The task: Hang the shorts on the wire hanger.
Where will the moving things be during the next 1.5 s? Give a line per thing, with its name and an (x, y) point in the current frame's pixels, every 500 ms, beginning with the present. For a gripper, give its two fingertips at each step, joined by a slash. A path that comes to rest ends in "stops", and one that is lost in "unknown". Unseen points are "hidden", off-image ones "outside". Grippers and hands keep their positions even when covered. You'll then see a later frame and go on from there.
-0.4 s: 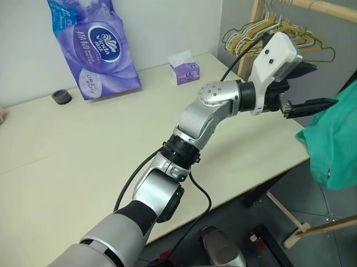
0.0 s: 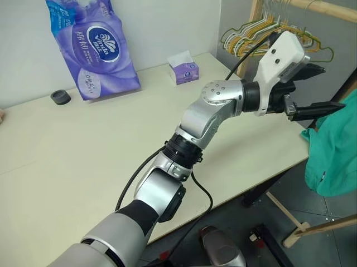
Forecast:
left gripper: (325, 70)/(345, 105) (331, 76)/(349, 112) (329, 77)/(345, 113) (273, 92)/(286, 118)

